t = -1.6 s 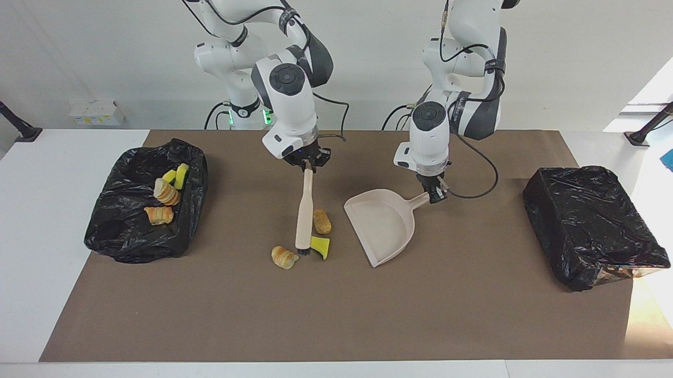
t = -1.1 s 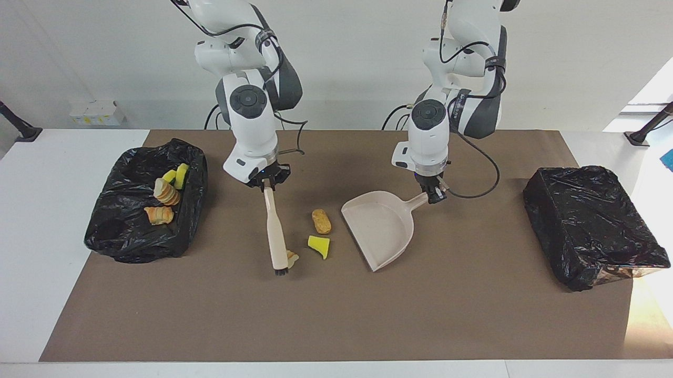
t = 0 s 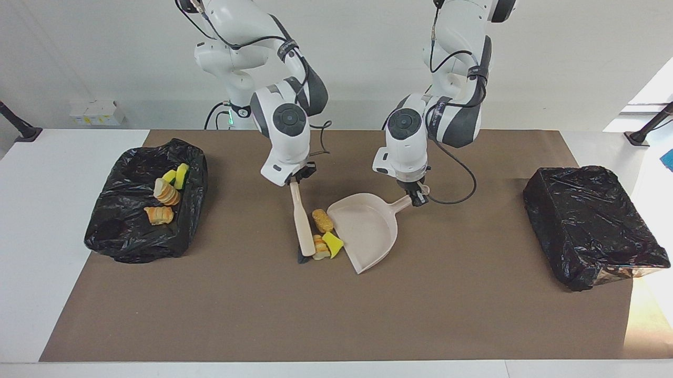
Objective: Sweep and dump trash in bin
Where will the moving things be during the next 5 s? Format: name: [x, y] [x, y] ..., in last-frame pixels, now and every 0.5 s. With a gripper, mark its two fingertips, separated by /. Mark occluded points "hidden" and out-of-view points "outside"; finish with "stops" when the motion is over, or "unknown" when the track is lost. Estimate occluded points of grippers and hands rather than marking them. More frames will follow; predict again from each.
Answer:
beige hand brush: [302, 223] [318, 207] [333, 191] [325, 166] [347, 144] [365, 140] [370, 143] [366, 149] stops
beige dustpan: [365, 229] [362, 231] [360, 232] [383, 232] [414, 224] [469, 211] [529, 200] [580, 195] [608, 203] [636, 195] [650, 181]
striped croissant piece: [319, 247] [339, 242] [360, 237] [383, 239] [413, 232] [467, 218] [527, 207] [577, 203] [602, 212] [584, 220] [569, 223]
golden brown nugget: [323, 220] [345, 218] [368, 215] [391, 215] [422, 208] [475, 194] [534, 185] [586, 182] [611, 187] [583, 195] [563, 198]
yellow wedge piece: [332, 244] [354, 241] [376, 239] [401, 241] [432, 235] [488, 222] [548, 211] [599, 207] [627, 213] [634, 211] [622, 216]
robot's left gripper: [411, 197]/[416, 204] [408, 201]/[413, 208] [410, 208]/[414, 215] [438, 213]/[442, 222] [469, 206]/[474, 215] [530, 191]/[536, 201] [595, 182]/[602, 191] [644, 183]/[650, 192] outside outside outside
robot's right gripper: [289, 183]/[297, 182] [319, 169]/[327, 167] [317, 153]/[325, 151] [312, 130]/[320, 130] [341, 111]/[348, 110] [358, 108]/[365, 107] [364, 113]/[371, 113] [362, 119]/[369, 119] [362, 122]/[368, 122] [361, 125]/[368, 125] [356, 130]/[372, 131]

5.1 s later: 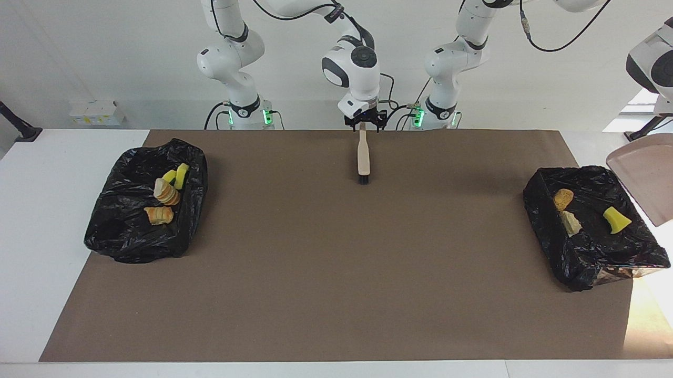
beige dustpan: [652, 176] [596, 191] [539, 210] [483, 242] [444, 262] [402, 258] [375, 255] [369, 256] stops
robot's left gripper: outside outside [598, 172]/[607, 181] [520, 202]/[530, 209] [453, 210]/[464, 213] [395, 202]/[405, 204] [370, 206]/[380, 207] [362, 208]/[373, 208] [370, 203]/[399, 202] [421, 212]/[452, 207] [477, 206]/[512, 203]
robot's right gripper: [356, 131]/[376, 131] [344, 128]/[369, 130] [324, 116]/[350, 120] [270, 115]/[300, 118] [236, 118]/[270, 123] [219, 124]/[254, 128] [218, 123]/[254, 126] [214, 123]/[249, 128] [207, 125]/[242, 129] [189, 127]/[225, 132] [189, 127]/[225, 132]

